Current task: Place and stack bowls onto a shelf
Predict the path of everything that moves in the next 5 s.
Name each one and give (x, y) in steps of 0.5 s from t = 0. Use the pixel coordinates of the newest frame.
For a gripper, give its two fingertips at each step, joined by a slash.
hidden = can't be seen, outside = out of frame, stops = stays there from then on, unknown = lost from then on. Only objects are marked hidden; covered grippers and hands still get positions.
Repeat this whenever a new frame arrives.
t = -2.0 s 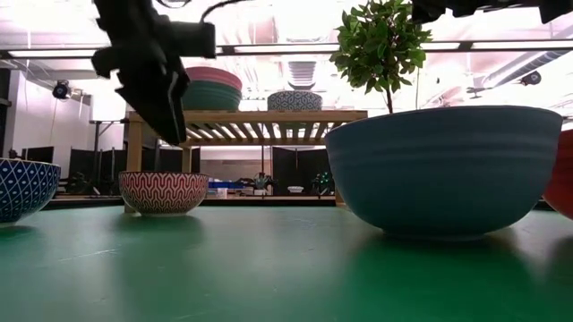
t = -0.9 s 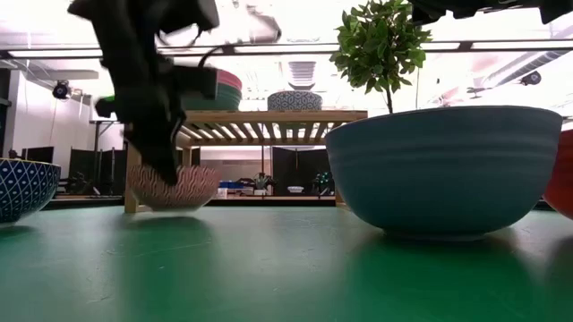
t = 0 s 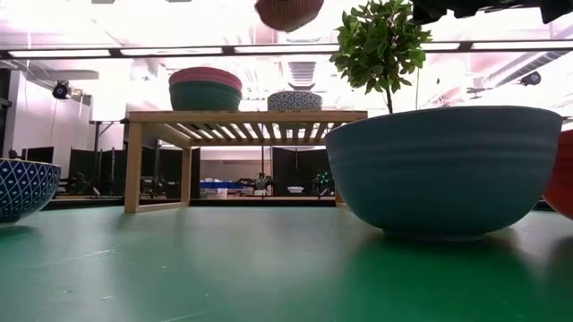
red and white patterned bowl: (289, 8) (294, 61) (292, 78) (293, 87) (295, 92) stops
robot's left gripper: outside (292, 50)/(292, 50) (290, 71)/(290, 71) (290, 82)/(290, 82) (287, 68)/(288, 69) (272, 32)/(273, 27) outside outside outside (148, 21)/(144, 7) (45, 93)/(27, 71)
robot's right gripper: outside outside outside outside outside (386, 18)/(386, 18) (356, 41)/(356, 41) (316, 45)/(316, 45) (298, 87)/(298, 87) (312, 56)/(312, 56) (346, 56)/(346, 56)

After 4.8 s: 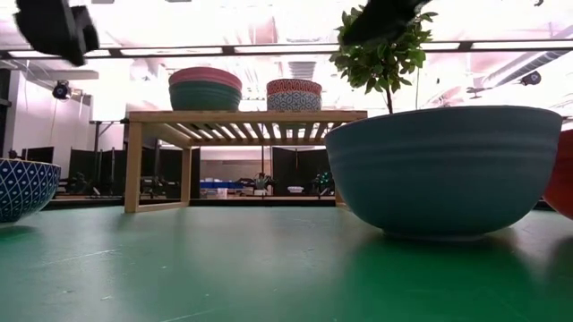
large light blue bowl: (443, 170) (443, 170) (443, 170) (443, 170) (443, 170) (411, 163) (357, 172) (327, 174) (314, 164) (302, 154) (269, 106)
robot's left gripper: (82, 62)/(73, 43) (9, 124)/outside (60, 116)/(31, 99) (105, 102)/(83, 89) (151, 64)/(127, 47) (272, 14)/(260, 5) (308, 77)/(288, 71) (274, 121)/(251, 117) (265, 153)/(254, 153) (258, 117)/(258, 117) (220, 77)/(220, 77)
robot's right gripper: (334, 52)/(334, 52) (356, 58)/(356, 58) (371, 56)/(371, 56) (377, 95)/(370, 102) (376, 168)/(366, 172) (352, 170)/(350, 171) (316, 166)/(316, 166) (303, 146)/(303, 147) (302, 145)/(302, 145) (300, 127)/(300, 132) (325, 56)/(321, 75)

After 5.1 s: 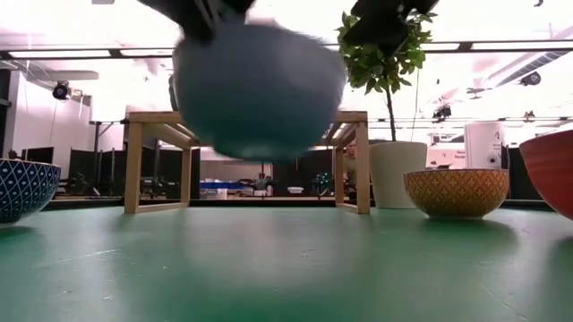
large light blue bowl: (260, 91) (221, 6) (201, 13) (203, 50) (206, 68) (205, 72) (204, 72) (204, 74) stops
robot's left gripper: (210, 48)/(210, 48) outside outside (203, 32)/(203, 32) (208, 47)/(208, 47) (207, 53)/(206, 52) (204, 25)/(204, 22) (211, 39)/(211, 39) (212, 57)/(212, 57) (207, 12)/(207, 12) outside
robot's right gripper: (340, 37)/(334, 58) outside/(359, 16) outside/(355, 13) outside/(355, 15) outside/(355, 16) outside/(356, 16) outside/(356, 15) outside/(356, 17) outside/(356, 18) (361, 13)/(357, 38) (377, 112)/(386, 123)

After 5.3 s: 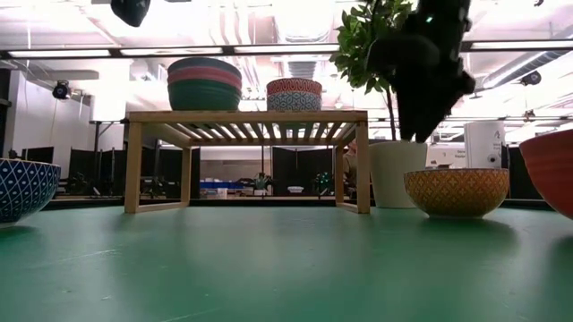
yellow patterned bowl: (457, 193) (457, 193) (453, 186) (316, 52) (287, 14) (298, 48) (296, 69) (294, 76) (294, 79) stops
robot's right gripper: (400, 152)/(413, 153) (417, 214)/(427, 207) (428, 208)/(428, 207) (313, 51)/(313, 52) outside (296, 47)/(296, 47) (293, 75)/(293, 75) (293, 77)/(293, 76) (283, 51)/(284, 51) (265, 75)/(265, 75) (279, 52)/(279, 52)

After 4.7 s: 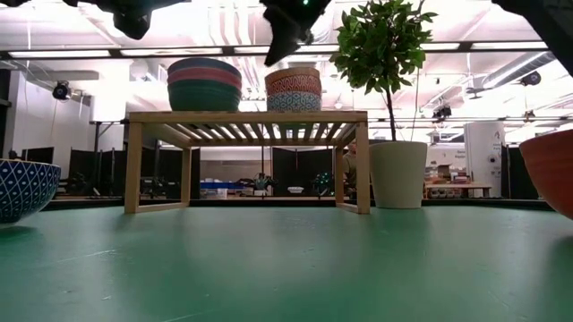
large red bowl: (560, 174) (560, 174) (560, 174) (560, 174) (559, 175) (555, 176) (475, 116) (341, 34) (250, 2) (234, 16) (227, 44)
robot's left gripper: outside outside (180, 2)/(180, 2) (184, 10)/(184, 10) (184, 11)/(184, 11) (184, 11)/(184, 11) (183, 4)/(183, 4) outside outside outside outside
robot's right gripper: (266, 71)/(266, 71) (283, 44)/(283, 44) (311, 40)/(311, 40) (444, 72)/(445, 75) (555, 137)/outside (543, 201)/(557, 203) (529, 158)/(530, 158) outside outside outside (223, 37)/(223, 37)

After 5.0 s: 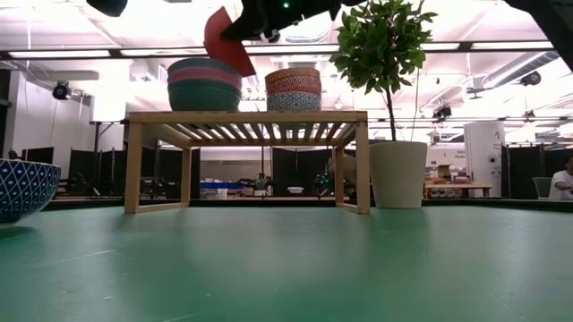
large red bowl: (227, 44) (217, 56) (207, 67) stops
navy patterned bowl: (20, 191) (20, 191) (20, 191) (20, 191) (20, 191) (20, 191) (20, 191) (24, 189) (65, 161) (155, 94) (244, 27)
robot's left gripper: outside outside outside outside (164, 9)/(164, 9) (105, 77)/(105, 76) (22, 143)/(31, 138) (13, 182)/(18, 183) (23, 146)/(23, 146) outside outside
robot's right gripper: (223, 37)/(223, 37) (222, 36)/(225, 37) (225, 8)/(228, 11) outside outside outside outside stops

